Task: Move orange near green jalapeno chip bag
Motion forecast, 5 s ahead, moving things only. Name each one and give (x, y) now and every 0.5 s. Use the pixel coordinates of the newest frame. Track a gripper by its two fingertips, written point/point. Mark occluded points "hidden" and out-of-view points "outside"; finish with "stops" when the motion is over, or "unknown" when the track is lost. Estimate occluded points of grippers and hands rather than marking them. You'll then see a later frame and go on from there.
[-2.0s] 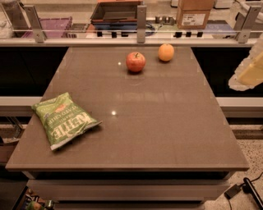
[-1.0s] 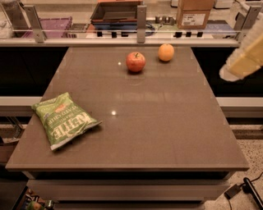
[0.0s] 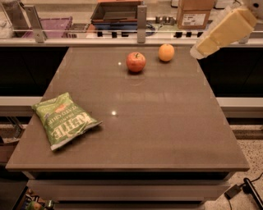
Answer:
robot gripper: (193, 53)/(219, 32) (189, 51)/(214, 31) (186, 47)/(208, 30) (181, 43)/(202, 27) (179, 41)/(199, 26) (176, 38)/(196, 23) (171, 34)/(190, 21) (166, 36)/(184, 23) (159, 40)/(177, 28) (157, 42)/(175, 31) (156, 43)/(174, 34)

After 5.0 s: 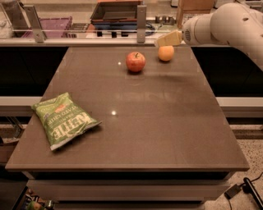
robot gripper: (156, 43)/(174, 34) (157, 47)/(175, 37) (157, 51)/(175, 41) (153, 54)/(171, 44) (150, 56)/(168, 45) (151, 57)/(169, 46) (152, 58)/(170, 46) (153, 56)/(168, 45) (156, 54)/(163, 47) stops

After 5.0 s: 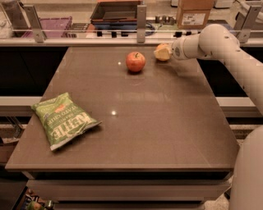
orange: (163, 52) (163, 50) (166, 44) (167, 42) (165, 44) (161, 50) (155, 56) (152, 60) (148, 67) (139, 76) (130, 86)
robot gripper: (155, 53)/(162, 48) (155, 50)/(162, 45) (159, 46)/(165, 39) (159, 44)/(165, 37) (157, 46)/(164, 39) (151, 53)/(159, 44) (146, 60)/(152, 50) (143, 65)/(149, 53) (139, 73)/(145, 60) (131, 84)/(137, 69) (121, 93)/(127, 77)

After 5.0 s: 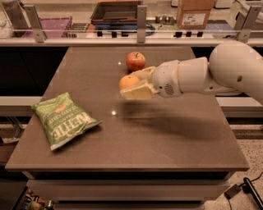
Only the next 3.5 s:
orange: (130, 86) (125, 95) (123, 101) (122, 104) (122, 107) (121, 108) (120, 108) (119, 109)
robot gripper: (121, 93)/(127, 77) (116, 103)/(123, 86) (114, 108)/(121, 91) (114, 112)/(120, 94) (113, 115)/(120, 98) (112, 117)/(119, 98) (111, 119)/(119, 98) (113, 134)/(130, 89)

